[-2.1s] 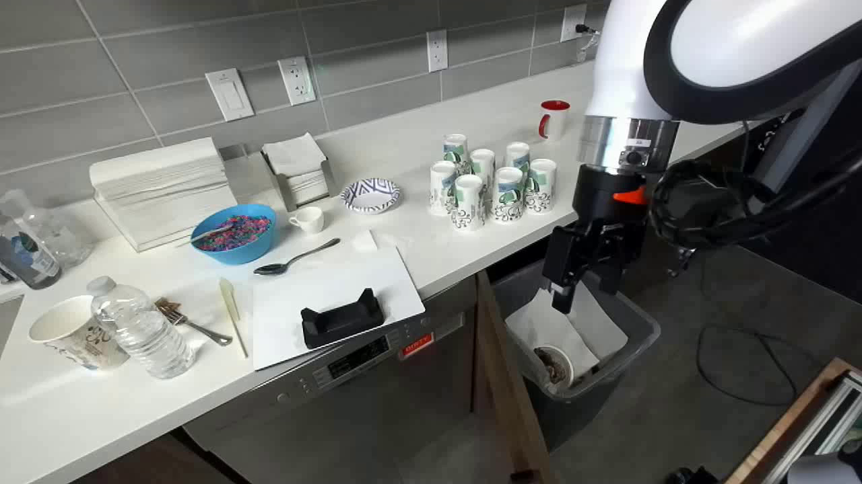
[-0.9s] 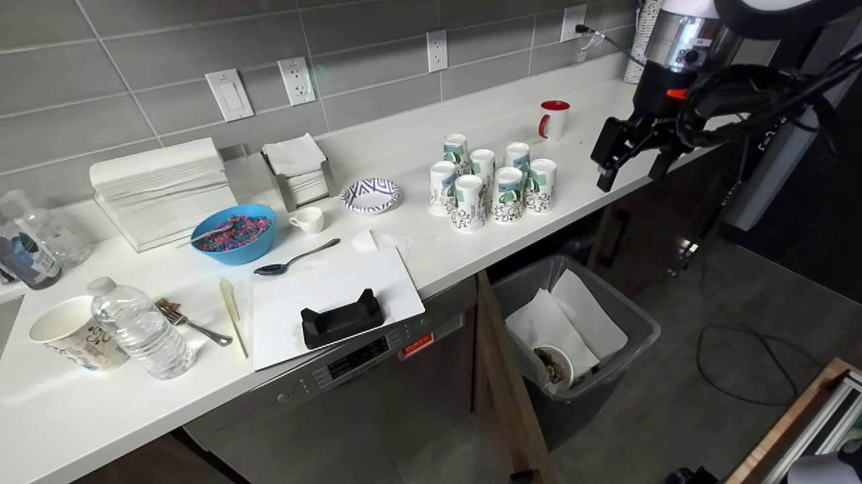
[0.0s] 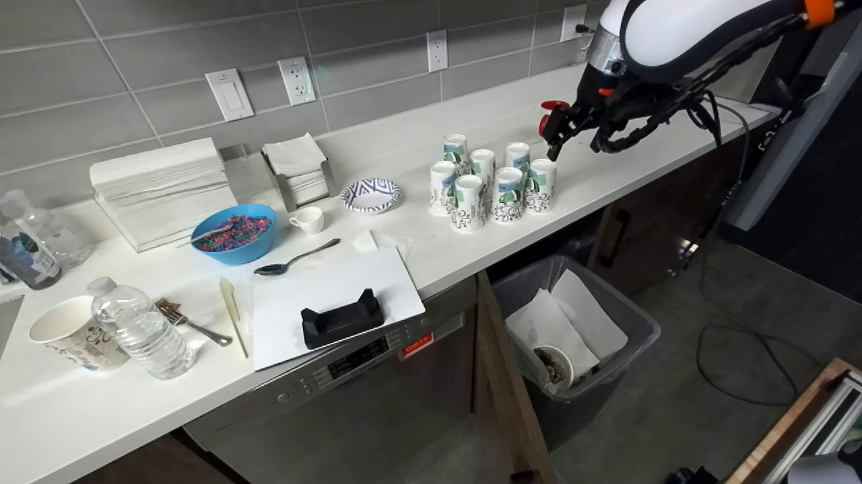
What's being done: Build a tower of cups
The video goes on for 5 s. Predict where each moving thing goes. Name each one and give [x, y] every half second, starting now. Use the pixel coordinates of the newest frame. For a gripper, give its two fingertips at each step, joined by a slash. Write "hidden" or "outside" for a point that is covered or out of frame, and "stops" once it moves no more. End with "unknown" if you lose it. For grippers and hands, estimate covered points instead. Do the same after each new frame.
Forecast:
white patterned paper cup: [482, 175] [482, 175] [482, 175] [482, 175] [482, 175] [482, 175] [482, 175] [481, 172] [480, 167] [483, 160] [486, 151]
gripper: [593, 149]/[554, 158] [596, 147]/[556, 157] [582, 141]/[543, 149] [555, 152]/[518, 161] [523, 152]/[487, 163] [515, 137]/[481, 148] [503, 145]/[471, 155] [493, 153]/[469, 161] [491, 149]/[470, 155] [484, 117]/[462, 124] [494, 96]/[470, 106]

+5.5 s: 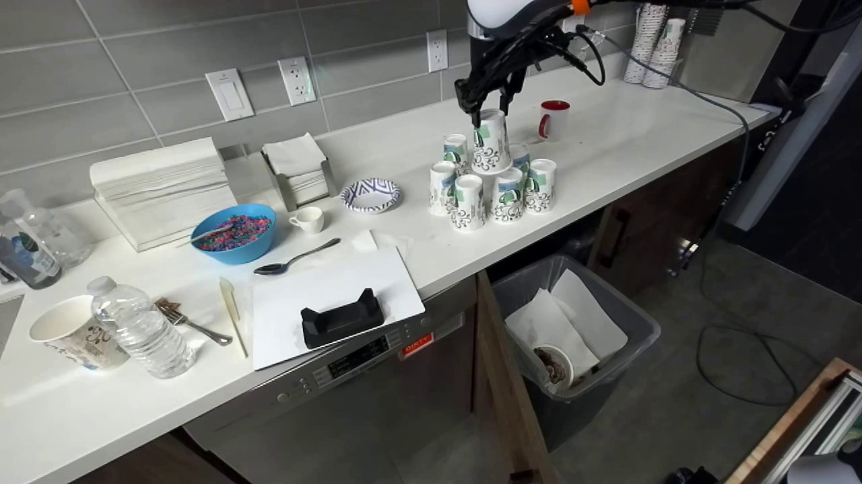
gripper: [504, 113]/[479, 124] [505, 122]/[481, 132] [503, 120]/[479, 129] [505, 125]/[481, 133] [508, 123]/[476, 134] [516, 101]/[479, 111] [547, 77]/[510, 83] [557, 103]/[521, 107] [542, 130]/[508, 132] [537, 139]/[504, 138] [536, 144]/[504, 142]

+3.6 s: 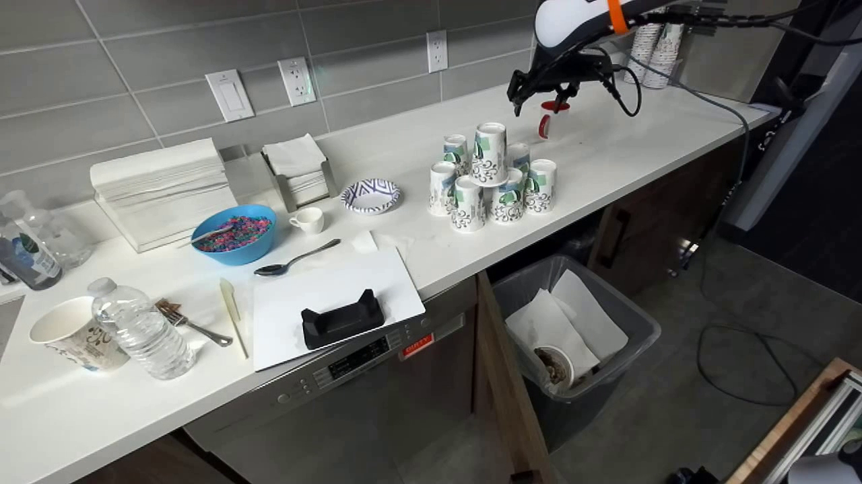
white patterned paper cup: [516, 167] [516, 167] [516, 167] [516, 167] [516, 165] [515, 159] [514, 138] [522, 137] [529, 136] stops
gripper: [554, 110]/[518, 114] [540, 133]/[507, 134] [537, 140]/[504, 139] [533, 146]/[505, 145] [529, 153]/[506, 151] [528, 147]/[506, 146] [527, 117]/[504, 116] [537, 95]/[513, 95] [550, 105]/[524, 106] [549, 119]/[524, 119] [549, 123]/[521, 123]

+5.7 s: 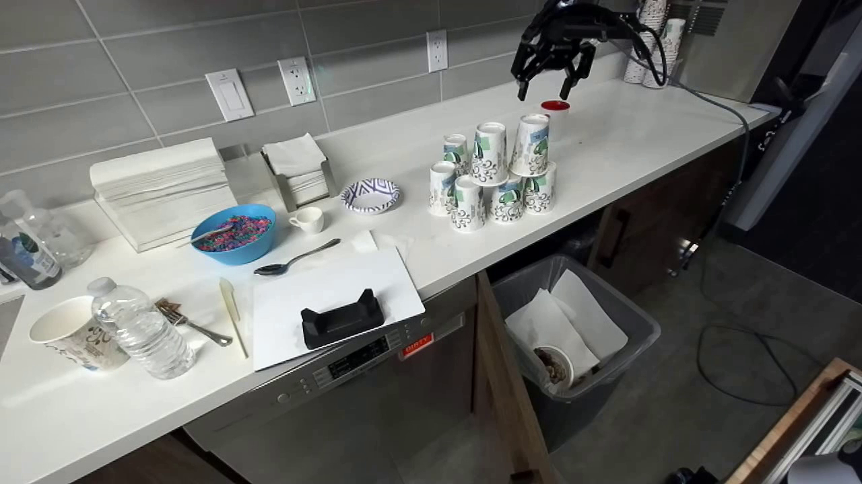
gripper: [562, 98]/[524, 99] [535, 82]/[498, 90] [486, 102]/[458, 117] [462, 126]/[442, 143] [453, 144]/[437, 162] [440, 155]/[426, 174] [440, 155]/[427, 176] [444, 154]/[431, 176] [446, 160]/[435, 182] [445, 163]/[437, 179] [441, 149]/[432, 165]

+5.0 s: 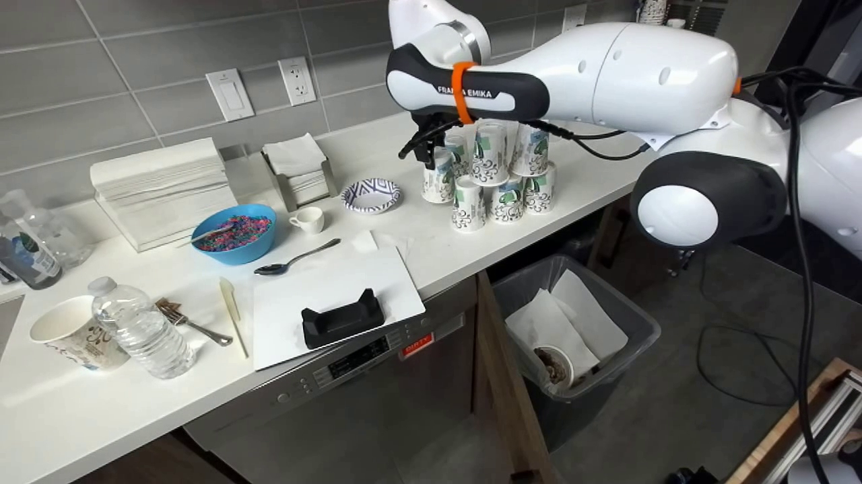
white patterned paper cup: [439, 176] [441, 130] [447, 86] [469, 60] [489, 58] [496, 66] [500, 73] [502, 76] [504, 77] stops
gripper: [441, 149]/[432, 165] [445, 97]/[434, 116] [454, 50]/[441, 71] [476, 21]/[462, 44] [497, 22]/[481, 43] [506, 31]/[489, 50] [510, 39]/[493, 57] [513, 42]/[494, 59] [517, 44]/[497, 59] stops

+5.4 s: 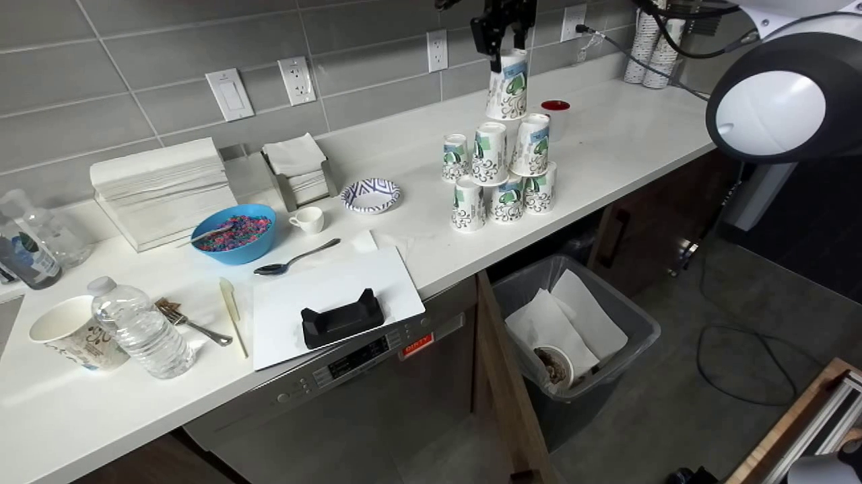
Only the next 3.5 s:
gripper: [521, 54]/[500, 68] [524, 58]/[503, 72] [525, 60]/[503, 74] [528, 60]/[505, 74] [533, 54]/[500, 73] [530, 40]/[490, 56] outside/[476, 3] outside

